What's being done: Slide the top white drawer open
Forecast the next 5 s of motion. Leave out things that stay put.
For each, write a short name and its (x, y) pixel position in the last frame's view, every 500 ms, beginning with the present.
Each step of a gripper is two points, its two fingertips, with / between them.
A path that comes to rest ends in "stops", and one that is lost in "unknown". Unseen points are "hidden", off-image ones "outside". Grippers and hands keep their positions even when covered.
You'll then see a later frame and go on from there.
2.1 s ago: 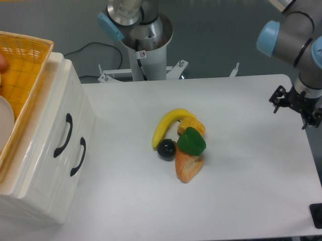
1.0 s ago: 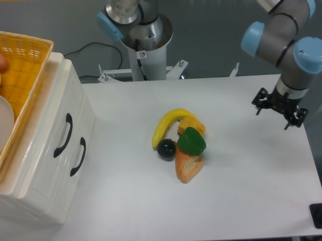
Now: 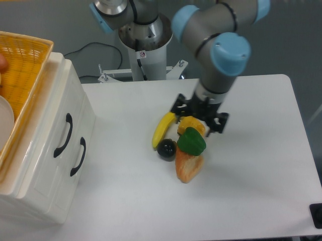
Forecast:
gripper: (206, 134)/(178, 121) (162, 131)/(133, 120) (135, 132)/(106, 120) (117, 134)/(88, 123) (108, 142)/(78, 131) (98, 142)/(68, 130) (94, 146)/(64, 134) (93, 146)/(65, 135) (92, 147)/(66, 137) (88, 146)/(64, 136) (85, 145)/(65, 137)

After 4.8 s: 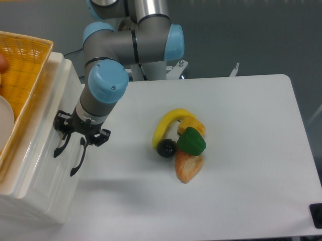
white drawer with black handle: (21, 134) (22, 134) (24, 134) (27, 135) (31, 137) (40, 138) (49, 140) (54, 142) (59, 143) (64, 143) (69, 143)
gripper: (85, 145)/(65, 137) (82, 144)/(68, 138) (80, 143)/(69, 139) (79, 143)/(71, 140) (83, 145)/(75, 142) (92, 146)/(85, 144) (103, 148)/(96, 146) (109, 152)/(102, 150) (113, 153)/(106, 151) (119, 153)/(112, 151) (125, 153)/(118, 151)

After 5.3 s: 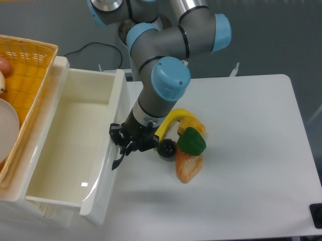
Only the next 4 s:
white drawer with black handle: (72, 143) (78, 144) stops
gripper: (128, 153)/(121, 151) (135, 153)/(128, 151) (140, 154)/(129, 151) (143, 154)/(128, 151) (145, 156)/(129, 151) (160, 154)/(135, 148) (189, 157)/(157, 149) (227, 150)/(195, 141) (238, 138)/(211, 124)

